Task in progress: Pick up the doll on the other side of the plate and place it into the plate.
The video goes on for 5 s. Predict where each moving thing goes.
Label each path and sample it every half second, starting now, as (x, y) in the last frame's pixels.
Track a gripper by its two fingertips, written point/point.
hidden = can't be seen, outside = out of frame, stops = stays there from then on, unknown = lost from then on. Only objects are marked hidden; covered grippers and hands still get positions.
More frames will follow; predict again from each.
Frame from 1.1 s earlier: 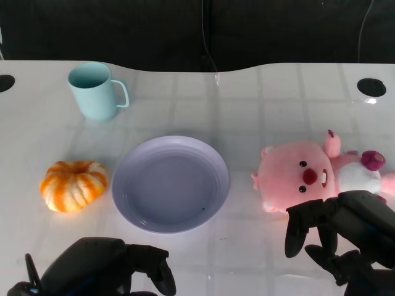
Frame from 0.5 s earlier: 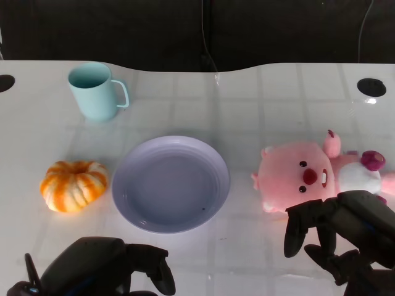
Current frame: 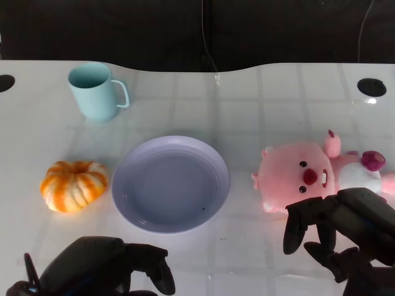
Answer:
pink plush doll: (323, 178) (323, 178) (323, 178) (323, 178) (325, 177) (325, 169) (321, 164) (309, 156) (292, 146) (244, 131) (211, 139)
left gripper: (157, 294)/(171, 294) (155, 294)/(169, 293) (156, 294)/(170, 293) (159, 294)/(172, 293) (160, 295)/(174, 294) (162, 295)/(176, 295) (164, 295)/(179, 295) (165, 295)/(180, 295) (165, 295)/(180, 295) (169, 295)/(185, 295) (174, 295)/(188, 295)
right gripper: (304, 245)/(288, 253) (299, 225)/(275, 185) (315, 214)/(293, 147) (339, 210)/(316, 136) (339, 201)/(326, 148) (333, 188)/(331, 148) (326, 178)/(329, 145) (317, 170)/(318, 136) (306, 161)/(302, 124) (264, 143)/(251, 104) (233, 149)/(213, 109)

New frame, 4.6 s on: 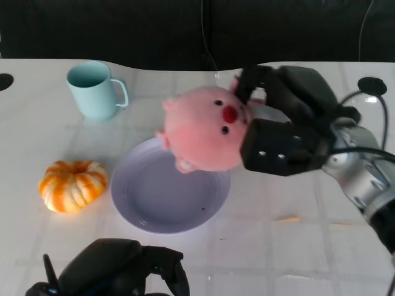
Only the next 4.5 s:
pink plush doll: (233, 128) (205, 141) (177, 154) (168, 161) (172, 162) (176, 164) stops
left gripper: (170, 295)/(186, 295) (175, 295)/(189, 295) (180, 295)/(192, 295) (180, 295)/(193, 295) (179, 295)/(192, 295) (177, 295)/(191, 295) (175, 294)/(188, 295) (172, 294)/(185, 295) (169, 295)/(183, 295) (168, 295)/(181, 295)
right gripper: (254, 139)/(239, 100) (228, 152)/(206, 111) (201, 164)/(173, 123) (207, 178)/(179, 143) (236, 193)/(212, 168) (264, 208)/(244, 193) (295, 220)/(279, 219) (308, 227)/(295, 234) (308, 234)/(296, 239) (309, 238)/(297, 243)

